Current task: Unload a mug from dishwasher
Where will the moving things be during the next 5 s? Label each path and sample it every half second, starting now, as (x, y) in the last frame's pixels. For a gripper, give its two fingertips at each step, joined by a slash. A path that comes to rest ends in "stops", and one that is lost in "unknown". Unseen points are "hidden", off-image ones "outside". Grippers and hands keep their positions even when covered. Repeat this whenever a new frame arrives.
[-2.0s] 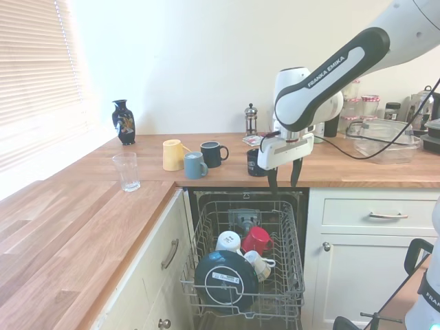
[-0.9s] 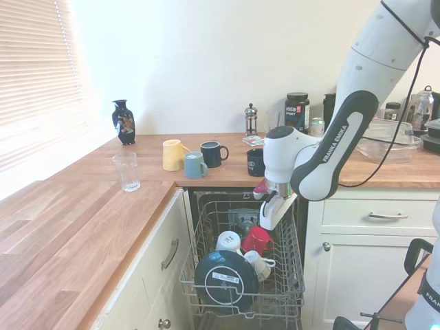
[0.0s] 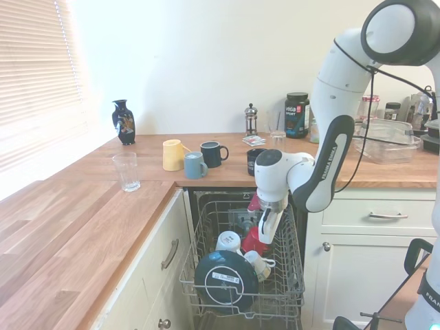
gripper: (279, 230)/(272, 249) (275, 232)/(270, 250) (275, 233)/(271, 252) (273, 240)/(270, 260) (270, 240)/(267, 259) (270, 237)/(268, 257) (267, 234)/(264, 254) (268, 236)/(265, 256) (267, 239)/(265, 258) (266, 244)/(264, 256) (266, 249)/(266, 253)

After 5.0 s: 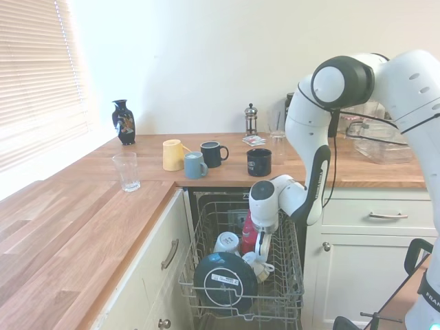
red mug: (252, 244) (251, 245) (250, 237) (255, 227) (260, 206) (265, 182) (271, 173) (277, 168) (283, 165) (291, 165) (293, 163)
gripper: (266, 249)/(266, 253) (265, 252)/(265, 254) (264, 244)/(263, 246) (269, 233)/(268, 236) (278, 219)/(277, 221) (280, 190)/(279, 192) (287, 167)/(286, 168) (289, 167)/(288, 168) (297, 171)/(296, 173) (303, 176)/(302, 177) (304, 176)/(303, 177)

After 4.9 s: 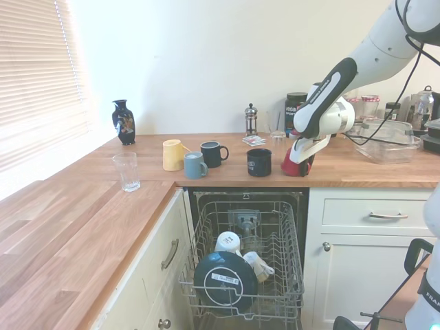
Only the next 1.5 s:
gripper: (304, 176)/(303, 177) (305, 176)/(303, 177) (310, 168)/(301, 173) (321, 170)/(308, 178)

